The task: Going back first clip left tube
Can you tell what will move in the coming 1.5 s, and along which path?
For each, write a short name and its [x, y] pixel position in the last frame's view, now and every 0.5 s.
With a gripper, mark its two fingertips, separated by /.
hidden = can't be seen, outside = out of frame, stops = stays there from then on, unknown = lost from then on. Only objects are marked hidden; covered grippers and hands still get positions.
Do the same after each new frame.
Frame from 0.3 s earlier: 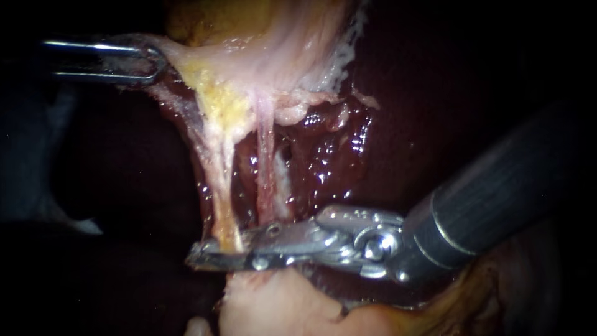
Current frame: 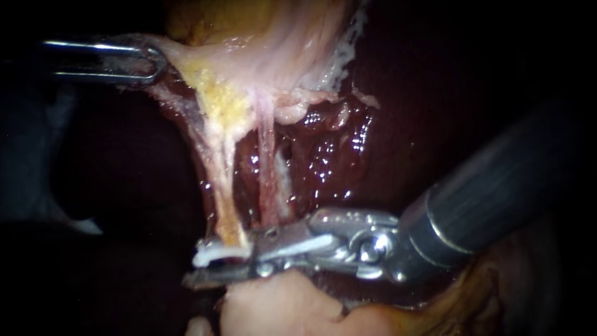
white surgical clip: [222, 252] [228, 235] stops
right gripper: [199, 245]/[185, 280] [225, 213]/[218, 266] [308, 174]/[303, 239] [335, 165]/[334, 230]

